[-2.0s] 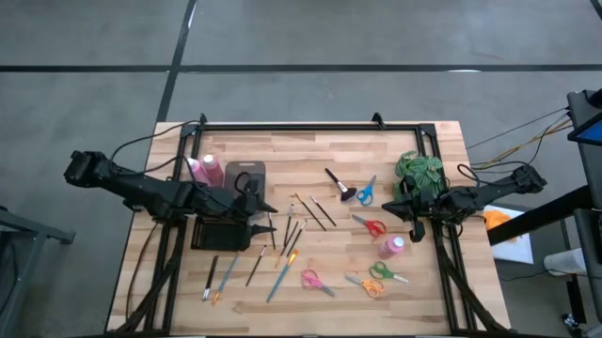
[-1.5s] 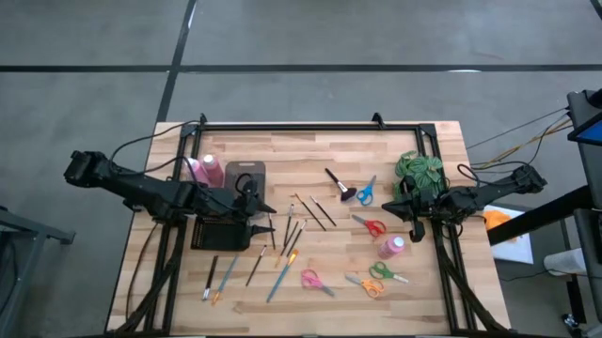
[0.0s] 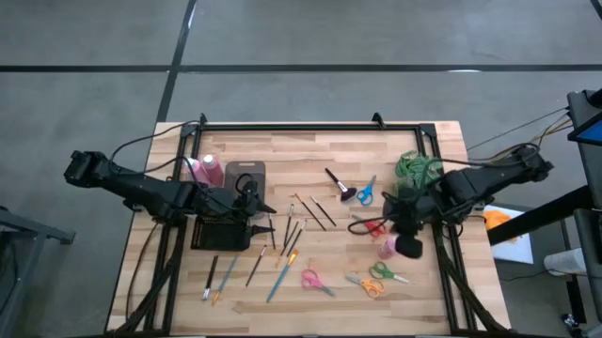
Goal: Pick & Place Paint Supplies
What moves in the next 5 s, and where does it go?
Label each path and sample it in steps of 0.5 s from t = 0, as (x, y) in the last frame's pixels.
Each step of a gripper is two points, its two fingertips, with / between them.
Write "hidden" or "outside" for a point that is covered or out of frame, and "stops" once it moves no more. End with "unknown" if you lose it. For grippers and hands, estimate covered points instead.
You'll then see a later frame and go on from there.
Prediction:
pink paint bottle: (390, 248) (390, 248) (390, 248) (390, 248) (390, 248) (390, 248) (385, 245) (371, 236) (356, 228) hidden (307, 229)
robot's right gripper: (392, 234)/(392, 234) (397, 240)/(397, 240) (396, 245)/(399, 235) (395, 253)/(401, 231) (394, 254)/(400, 233) (392, 251)/(396, 236) (392, 250)/(395, 238) (389, 248)/(393, 236) (370, 237)/(373, 223) (335, 229)/(338, 215) (314, 240)/(315, 226)

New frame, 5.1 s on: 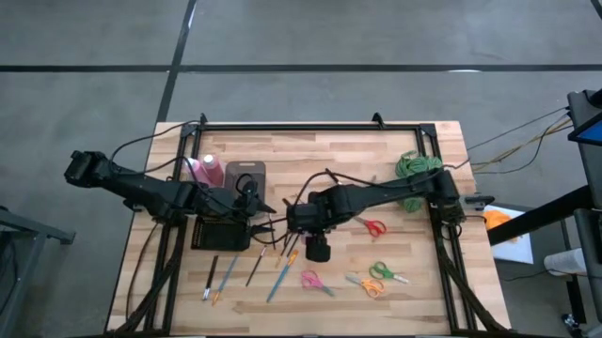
pink paint bottle: (307, 229) (302, 237) (304, 241) stops
robot's right gripper: (311, 241)/(311, 227) (305, 246)/(306, 232) (306, 249)/(307, 235) (304, 249)/(306, 234) (304, 252)/(306, 231) (310, 250)/(311, 227) (330, 258)/(330, 232) (353, 255)/(355, 230) (374, 254)/(372, 229) (389, 246)/(383, 220) (391, 242)/(386, 217)

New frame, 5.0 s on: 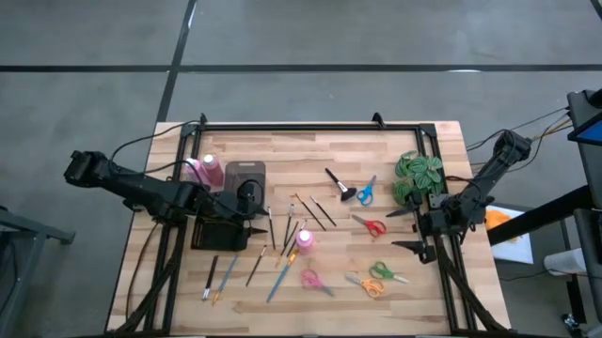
robot's left gripper: (269, 215)/(267, 232) (269, 215)/(267, 232) (269, 215)/(267, 232) (273, 216)/(274, 231) (289, 216)/(293, 231) (299, 209)/(306, 233) (302, 217)/(306, 243) (305, 218)/(309, 243) (305, 218)/(310, 242) (306, 222)/(309, 238) (307, 226)/(308, 233)

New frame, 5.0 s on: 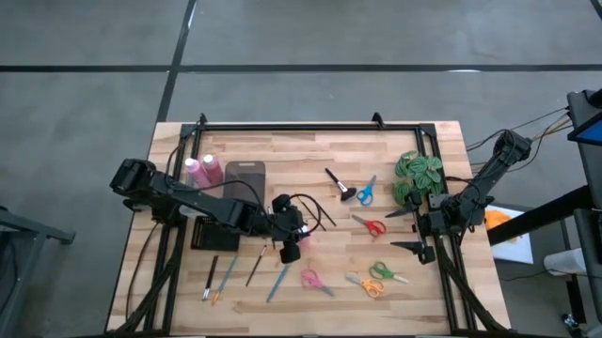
pink paint bottle: (304, 238) (305, 238) (304, 230) (273, 203) (240, 191) (220, 190) (213, 194) (211, 197) (213, 200) stops
robot's left gripper: (307, 226)/(308, 233) (308, 226)/(309, 233) (310, 222)/(311, 229) (277, 192)/(281, 197) (229, 177)/(235, 181) (214, 172)/(220, 175) (202, 170)/(208, 172) (201, 177)/(207, 179) (208, 183)/(214, 185) (209, 184)/(216, 187) (207, 183)/(220, 188)

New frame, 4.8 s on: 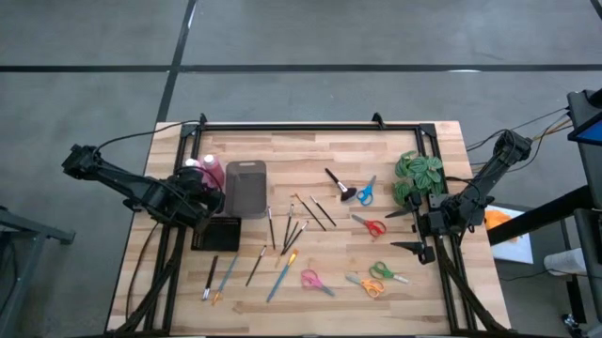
robot's left gripper: (208, 184)/(218, 187) (206, 183)/(222, 189) (212, 176)/(226, 185) (244, 186)/(255, 202) (278, 218)/(283, 239) (281, 244)/(280, 267) (274, 239)/(278, 259) (249, 251)/(259, 263) (228, 270)/(241, 279) (223, 278)/(237, 286) (222, 278)/(235, 284)

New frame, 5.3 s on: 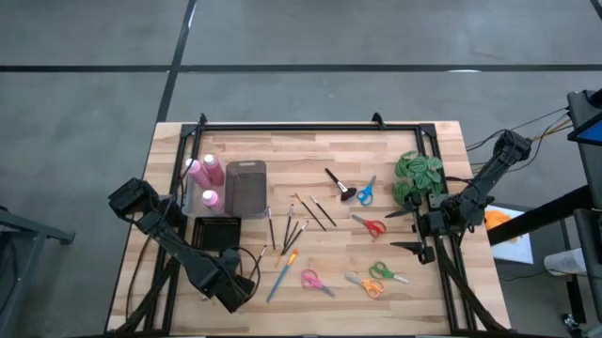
light blue paintbrush: (225, 280) (225, 280) (226, 279) (239, 262) (253, 246) (254, 205) (254, 188) (253, 189) (251, 191) stops
robot's left gripper: (224, 280)/(234, 284) (230, 282)/(231, 282) (231, 281)/(232, 281) (240, 281)/(241, 281) (254, 246)/(255, 246) (257, 198)/(257, 199) (254, 183)/(255, 183) (254, 188)/(255, 188) (254, 194)/(254, 194) stops

